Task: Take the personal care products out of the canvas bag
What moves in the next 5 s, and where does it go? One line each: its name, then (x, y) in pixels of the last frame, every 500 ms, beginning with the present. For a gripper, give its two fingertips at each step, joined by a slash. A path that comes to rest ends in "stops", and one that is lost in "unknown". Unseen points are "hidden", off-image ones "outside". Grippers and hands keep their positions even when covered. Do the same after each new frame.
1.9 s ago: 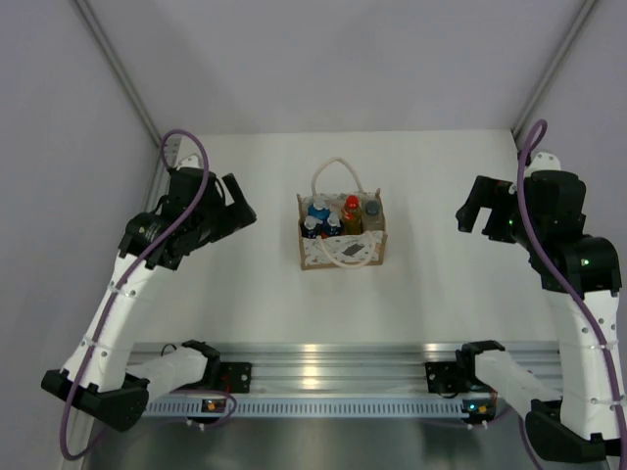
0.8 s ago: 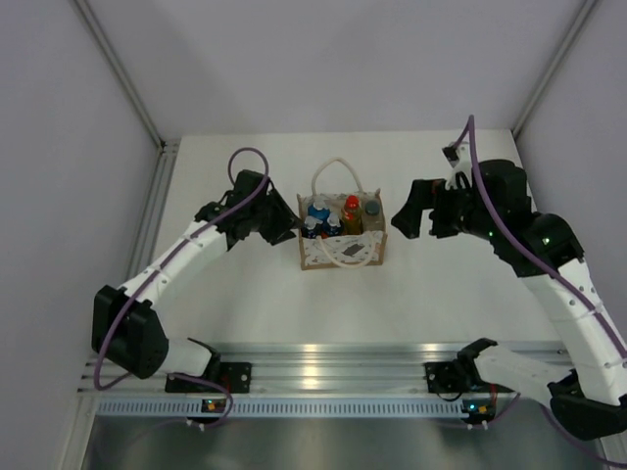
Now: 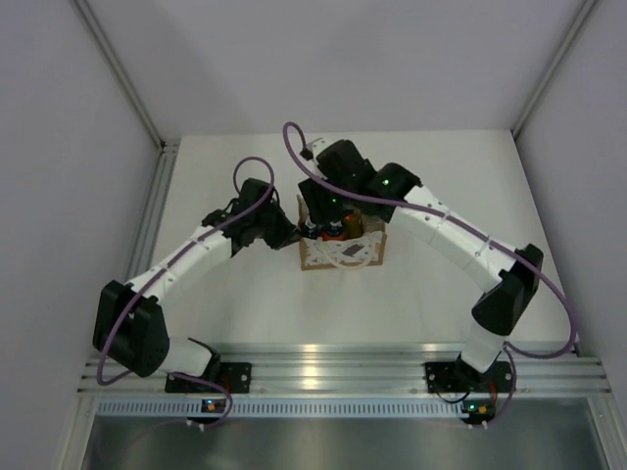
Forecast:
orange bottle with navy top: (312, 238) (312, 238) (312, 238) (312, 238) (312, 238) (312, 238) (313, 237) (313, 220) (331, 203) (383, 182) (428, 196)
right gripper: (312, 224)/(334, 219) (305, 227)/(320, 224) (305, 225)/(319, 222) (306, 226)/(318, 223) (307, 226)/(317, 223) (308, 226)/(317, 224) (308, 225)/(317, 223) (310, 200)/(320, 199) (330, 177)/(340, 177) (388, 157)/(398, 159) (433, 172)/(443, 174)

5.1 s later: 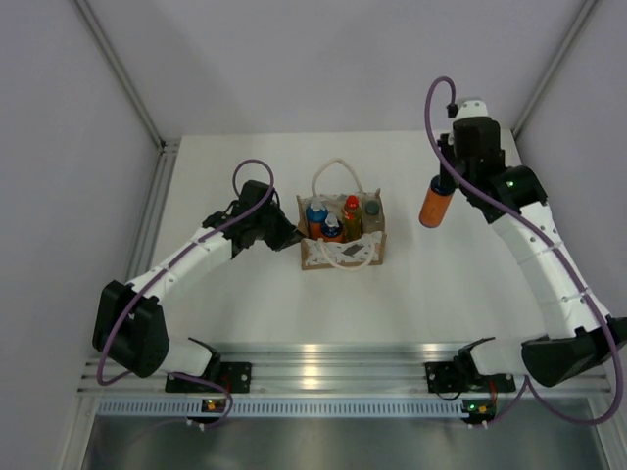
orange bottle with navy top: (437, 201) (432, 201) (422, 214) stops
right gripper: (441, 176)/(451, 179) (437, 178)/(446, 181) (424, 195)/(435, 196) (379, 203)/(396, 205) (341, 211)/(361, 213) (327, 221)/(345, 218) (326, 223)/(342, 221) (327, 224)/(340, 221) stops

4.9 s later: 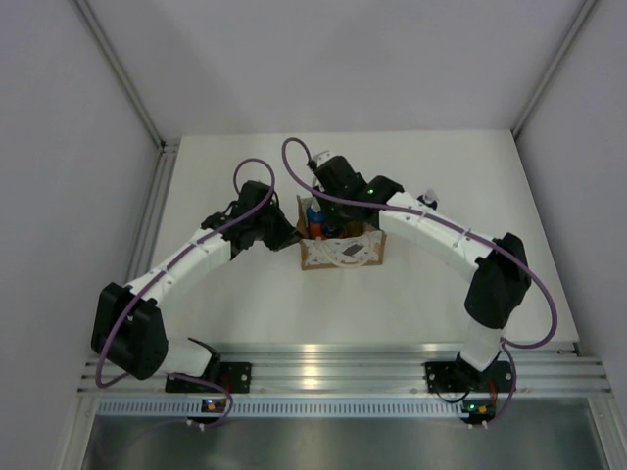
orange bottle with navy top: (332, 236) (334, 233) (336, 221) (342, 204) (372, 198) (420, 212) (438, 239) (456, 231) (461, 220) stops
right gripper: (327, 223)/(337, 221) (329, 218)/(339, 217) (331, 205)/(341, 204) (339, 181)/(348, 181) (372, 175)/(382, 176) (422, 191)/(432, 194) (440, 218)/(450, 221) (462, 211)/(472, 214) (462, 199)/(479, 204) (453, 177)/(475, 182) (349, 193)/(371, 194)

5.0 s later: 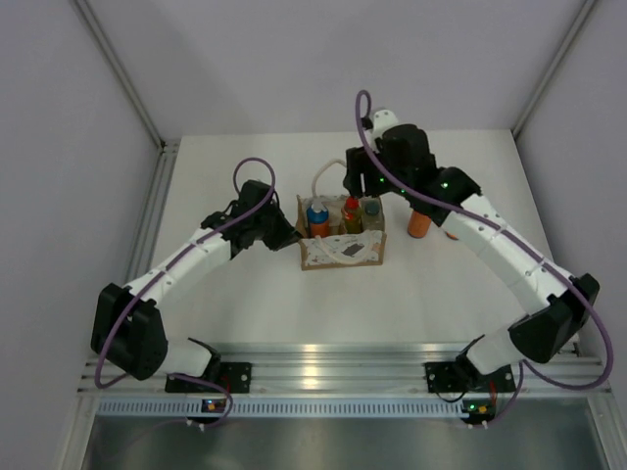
orange bottle with light blue top: (318, 221) (318, 221) (318, 221) (318, 221) (318, 221) (318, 221) (318, 221) (318, 221) (319, 221) (321, 214) (337, 187)
right gripper: (351, 193)/(373, 194) (322, 200)/(343, 197) (311, 204)/(329, 200) (311, 207)/(327, 203) (312, 209)/(326, 206) (313, 209)/(324, 207) (313, 207)/(323, 205) (313, 208)/(323, 207) (314, 208)/(324, 206) (315, 197)/(325, 196) (334, 164)/(345, 164)

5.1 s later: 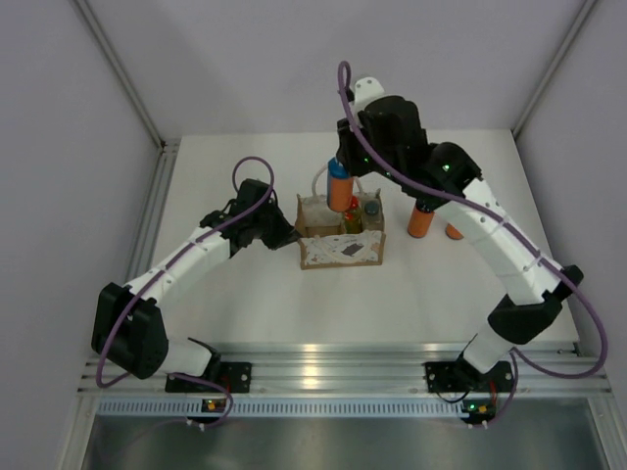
orange bottle with light blue top: (340, 183) (418, 176) (442, 206) (454, 236) stops
right gripper: (337, 159)/(348, 160) (420, 147)/(430, 150) (445, 184)/(455, 186) (458, 217)/(468, 220) (456, 220)/(467, 223) (432, 213)/(454, 219) (366, 200)/(389, 202) (345, 205)/(365, 203) (345, 207)/(361, 205) stops

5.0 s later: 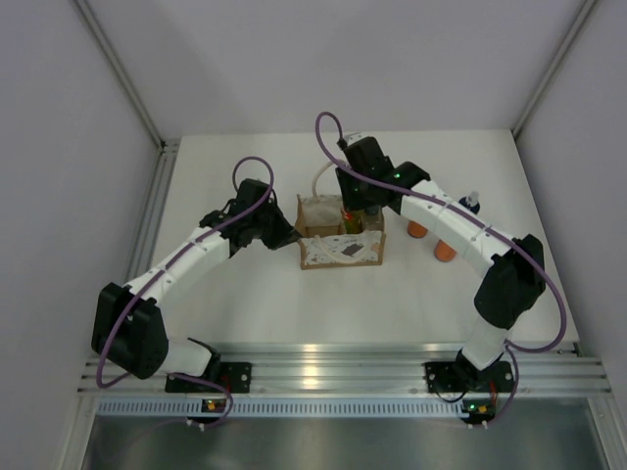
yellow bottle with red cap: (352, 221) (352, 221) (348, 222) (340, 216) (351, 201) (412, 196) (425, 236) (424, 247) stops
right gripper: (347, 207)/(358, 205) (347, 207)/(358, 205) (341, 208)/(352, 206) (335, 198)/(347, 196) (352, 175)/(365, 175) (417, 166)/(430, 170) (428, 211)/(440, 214) (426, 227)/(442, 230) (411, 202)/(433, 206) (357, 209)/(380, 207) (358, 213)/(379, 211)

